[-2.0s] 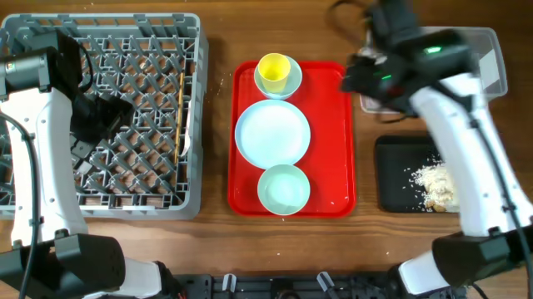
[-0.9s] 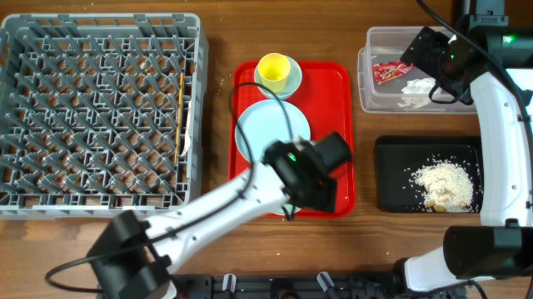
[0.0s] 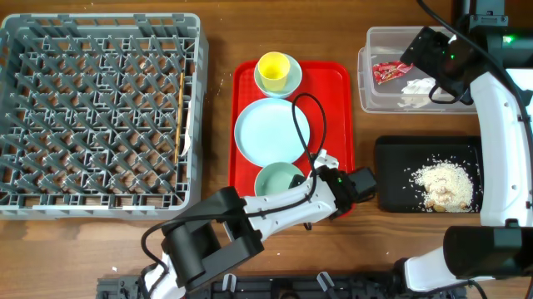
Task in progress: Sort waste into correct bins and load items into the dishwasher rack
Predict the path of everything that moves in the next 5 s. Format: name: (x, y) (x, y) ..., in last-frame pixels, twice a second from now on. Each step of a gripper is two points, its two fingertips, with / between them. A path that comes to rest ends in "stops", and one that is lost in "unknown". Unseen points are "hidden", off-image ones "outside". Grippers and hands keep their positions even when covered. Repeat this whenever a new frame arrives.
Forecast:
green bowl: (280, 188) (234, 135) (177, 88) (96, 66) (110, 65) (108, 76) (96, 103) (95, 110) stops
light blue plate: (272, 133) (270, 133) (269, 133) (269, 133) (269, 133) (269, 133) (269, 133) (269, 133) (269, 133) (269, 133) (262, 129)
robot's left gripper: (301, 193)/(301, 193) (298, 180)/(298, 180) (200, 71)/(200, 71) (107, 41)/(107, 41) (111, 45)/(111, 45) (96, 67)/(95, 61) (54, 106)/(52, 100) (125, 79)/(125, 79) (256, 101)/(292, 102) (295, 143)/(309, 148) (304, 144)/(304, 144)

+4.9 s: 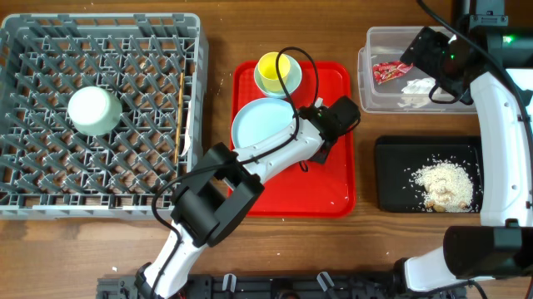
light blue plate: (269, 133) (232, 112) (194, 91) (157, 70) (174, 57) (188, 68) (184, 73) (183, 74) (178, 75) (172, 76) (165, 83)
robot's left gripper: (302, 146)/(306, 147) (295, 148)/(295, 148) (288, 133)/(288, 133) (201, 64)/(201, 64) (206, 48)/(206, 48) (217, 44)/(217, 44) (171, 44)/(171, 44) (158, 70)/(158, 70) (156, 81)/(156, 81) (164, 83)/(164, 83) (126, 66)/(126, 66)

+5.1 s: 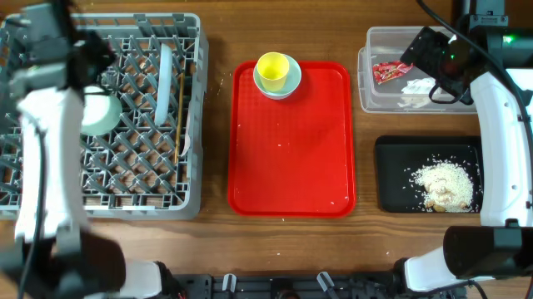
yellow cup: (273, 71) (273, 71) (273, 71) (273, 71) hidden hidden hidden (210, 5) (124, 5) (64, 43) (56, 74)
robot's left gripper: (95, 54)/(95, 54) (207, 68)/(248, 64) (263, 32)/(307, 42) (280, 58)/(306, 71) (282, 70)/(299, 80) (277, 74)/(286, 79) (278, 75)/(278, 75) (277, 42)/(277, 42) outside (79, 42)/(79, 42) (57, 73)/(57, 73)

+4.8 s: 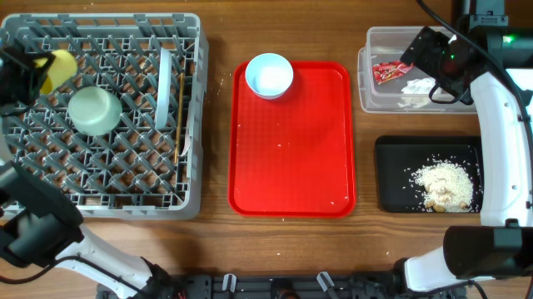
yellow cup: (55, 71) (56, 78) (58, 85) (58, 86) (60, 87) (60, 87) (48, 94) (37, 100) (35, 100) (33, 98) (34, 95)
robot's left gripper: (55, 56)/(55, 56) (55, 80)/(54, 77) (31, 112)/(22, 96) (30, 72)/(30, 72) (82, 52)/(82, 52) (69, 71)/(69, 71) (42, 96)/(42, 96) (43, 71)/(43, 71) (24, 83)/(24, 83) (12, 111)/(12, 111) (22, 81)/(22, 81)

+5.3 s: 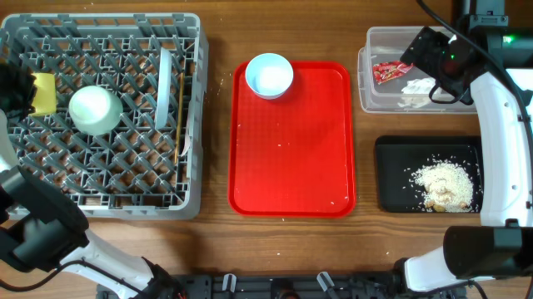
yellow cup: (35, 94) (45, 63) (45, 63) hidden hidden (22, 100) (37, 100) (36, 100) (36, 101) (35, 103) (33, 112)
robot's left gripper: (34, 86)/(34, 86) (38, 91)/(38, 91) (9, 63)/(11, 60) (31, 6)/outside (40, 34)/(78, 26) (54, 70)/(89, 65) outside/(27, 17) (11, 95)/(43, 80) (6, 72)/(37, 60) outside/(34, 52) (10, 104)/(42, 88)

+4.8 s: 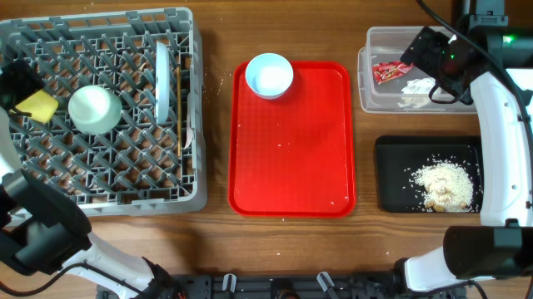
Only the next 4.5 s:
yellow cup: (35, 104) (33, 120) (41, 118) (55, 107) (60, 127) (56, 133) (59, 147) (63, 162) stops
robot's left gripper: (6, 93)/(37, 75) (40, 117)/(58, 108) (53, 112)/(53, 112) (54, 92)/(54, 92) (53, 127)/(53, 127) (55, 130)/(54, 128) (38, 164)/(35, 153) (4, 164)/(5, 156) (169, 43)/(187, 40) (277, 62)/(303, 76)

